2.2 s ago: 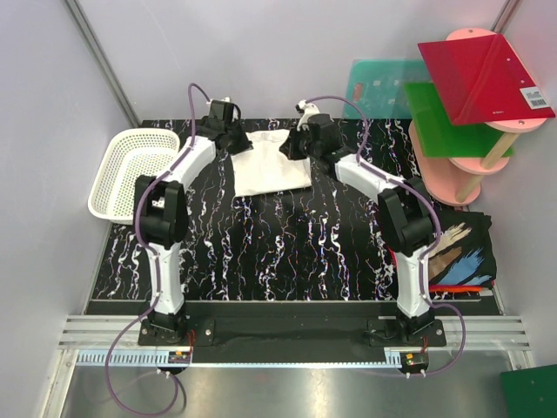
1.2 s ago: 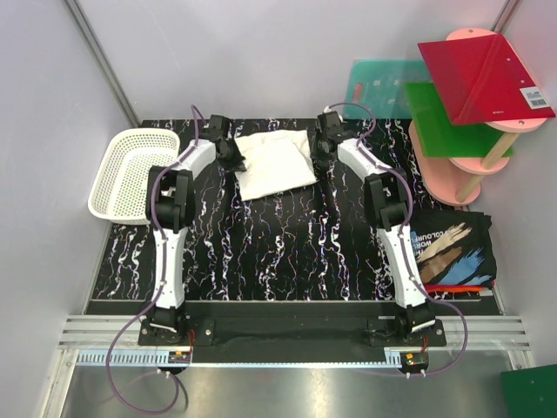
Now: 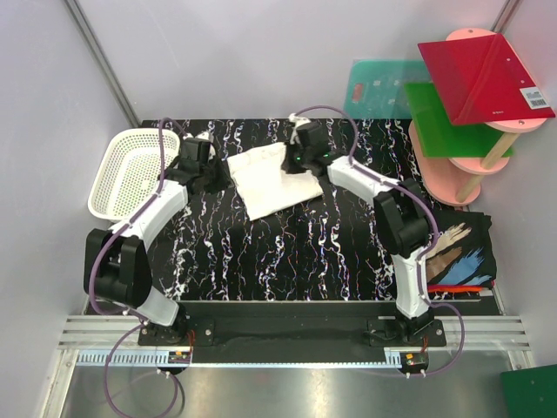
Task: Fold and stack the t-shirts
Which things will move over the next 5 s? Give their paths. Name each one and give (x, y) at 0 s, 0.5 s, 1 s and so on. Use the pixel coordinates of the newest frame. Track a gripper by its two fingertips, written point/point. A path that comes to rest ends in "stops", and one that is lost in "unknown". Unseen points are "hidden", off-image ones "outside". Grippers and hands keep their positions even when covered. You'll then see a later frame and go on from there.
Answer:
folded white t-shirt: (275, 180) (275, 181) (271, 219) (276, 223) (276, 223) (277, 222) (285, 213) (290, 199) (294, 196) stops
robot's left gripper: (232, 184)/(232, 184) (233, 194)/(233, 194) (232, 206)/(233, 206) (217, 208)/(241, 198) (221, 225)/(243, 214) (240, 217)/(240, 217) (245, 198)/(245, 198) (253, 185)/(255, 185) (237, 193)/(258, 183) (272, 185)/(272, 185) (268, 192)/(269, 192)
robot's right gripper: (284, 166)/(284, 166) (280, 189)/(280, 189) (274, 229)/(274, 229) (284, 198)/(307, 192) (296, 212)/(314, 208) (306, 212)/(306, 212) (318, 200)/(318, 200) (322, 188)/(322, 188) (319, 181)/(345, 184) (303, 175)/(303, 175) (313, 171)/(314, 171)

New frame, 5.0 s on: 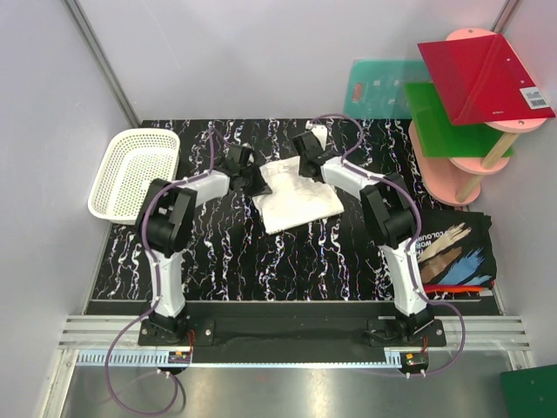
stack of black, orange and red t-shirts: (444, 251) (444, 251) (444, 251) (444, 251) (444, 251) (444, 251) (444, 251) (444, 251) (418, 254) (402, 254) (400, 254)
robot's left gripper: (271, 190)/(271, 190) (246, 198)/(267, 187) (257, 217)/(278, 206) (273, 216)/(282, 212) (267, 217)/(293, 212) (357, 256)/(379, 254) (386, 264)/(404, 259) (402, 267)/(402, 267) (369, 256)/(369, 256) (349, 262)/(349, 262) (319, 260)/(345, 263)
robot's right gripper: (310, 170)/(310, 170) (322, 158)/(350, 160) (328, 171)/(356, 174) (335, 173)/(364, 175) (367, 151)/(400, 157) (388, 152)/(421, 161) (397, 155)/(431, 166) (401, 156)/(435, 166) (401, 156)/(434, 167) (395, 157)/(429, 168) (369, 158)/(401, 164)

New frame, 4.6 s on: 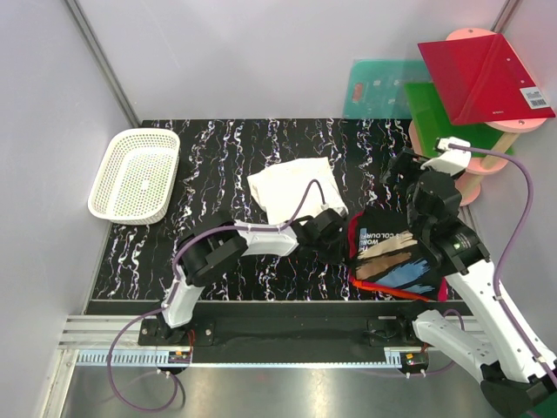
folded white t-shirt: (299, 196) (299, 196) (299, 196) (299, 196) (299, 196) (299, 197) (305, 192) (316, 185) (356, 198) (378, 216) (375, 231)
robot's left gripper: (346, 263)/(349, 263) (309, 254)/(336, 257) (239, 216)/(267, 210) (252, 224)/(277, 217) (268, 212)/(290, 203) (270, 211)/(291, 203) (279, 211)/(279, 211) (293, 194)/(293, 193) (340, 203)/(341, 203) (361, 219)/(361, 219) (347, 230)/(373, 232)
robot's right gripper: (392, 158)/(425, 168) (354, 155)/(385, 159) (338, 151)/(362, 157) (330, 155)/(348, 166) (325, 180)/(342, 193) (317, 194)/(325, 199) (324, 197)/(324, 197) (337, 175)/(337, 175) (383, 188)/(384, 188) (399, 210)/(399, 210) (397, 232)/(397, 233)

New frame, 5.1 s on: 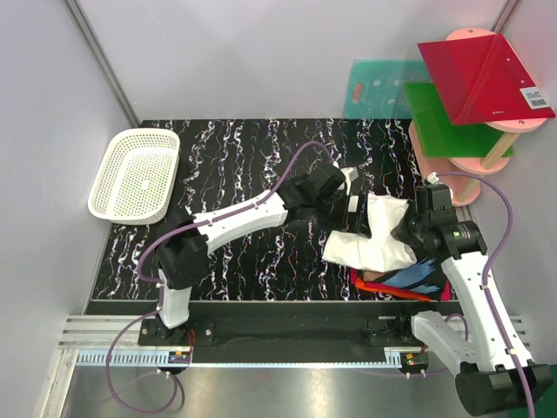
folded white t-shirt: (373, 233) (382, 235) (392, 238) stops
robot's left gripper: (344, 232)/(371, 235) (295, 213)/(323, 213) (271, 203)/(300, 202) (273, 208)/(301, 208) (299, 222)/(325, 224) (309, 227)/(334, 230) (308, 227)/(334, 230) (324, 229)/(348, 229) (341, 237)/(364, 240) (332, 238)/(356, 241) (331, 238)/(355, 241)
robot's right gripper: (396, 233)/(397, 233) (412, 236)/(412, 236) (430, 239)/(430, 240) (413, 234)/(446, 252) (414, 230)/(439, 244) (408, 233)/(408, 233) (415, 236)/(415, 236) (428, 231)/(428, 231) (419, 226)/(425, 227) (375, 185)/(385, 190) (374, 190)/(383, 196)

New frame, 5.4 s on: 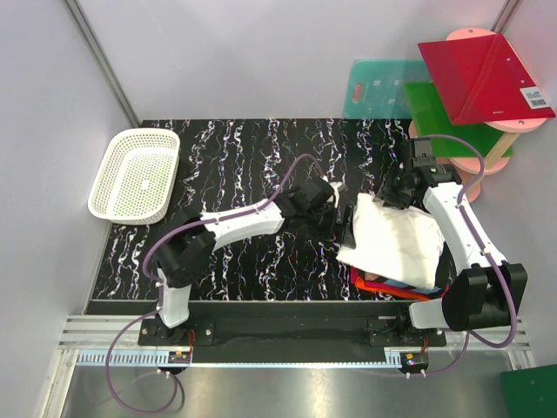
robot's left gripper: (331, 242)/(355, 245) (352, 250)/(352, 250) (387, 238)/(387, 238) (341, 262)/(368, 270) (306, 229)/(334, 235) (298, 245)/(325, 252) (294, 240)/(321, 247) (294, 241)/(320, 247) (297, 236)/(323, 241) (315, 210)/(315, 210) (317, 220)/(317, 220)
robot's right gripper: (375, 199)/(384, 203) (375, 199)/(384, 203) (378, 198)/(388, 203) (381, 190)/(411, 202) (420, 204)/(452, 222) (416, 239)/(441, 263) (409, 211)/(439, 228) (419, 200)/(448, 217) (431, 210)/(456, 231) (466, 222)/(470, 226) (448, 238)/(449, 239)

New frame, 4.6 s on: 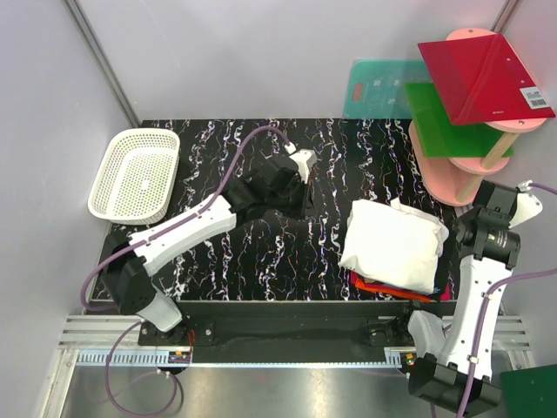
folded white t-shirt: (393, 245) (393, 245) (393, 245) (385, 246) (370, 248) (368, 249) (368, 249) (368, 249) (363, 239) (357, 212) (357, 212)
stack of black, orange and red t-shirts: (400, 254) (400, 254) (400, 254) (391, 253) (377, 253) (374, 253) (374, 253) (374, 253) (370, 245) (365, 224) (365, 224)
robot's left gripper: (316, 212)/(316, 212) (317, 220)/(317, 220) (315, 226)/(315, 226) (313, 224)/(313, 224) (311, 224)/(315, 225) (295, 224)/(296, 224) (354, 277)/(354, 277) (374, 317)/(374, 317) (368, 292)/(368, 292) (345, 267)/(345, 267) (316, 219)/(343, 234)
robot's right gripper: (466, 225)/(469, 229) (450, 238)/(451, 239) (451, 249)/(452, 250) (426, 242)/(426, 242) (404, 233)/(404, 233) (457, 192)/(457, 192) (446, 198)/(446, 198) (446, 191)/(446, 191) (443, 190)/(444, 190) (429, 180)/(441, 193) (405, 200)/(425, 220)

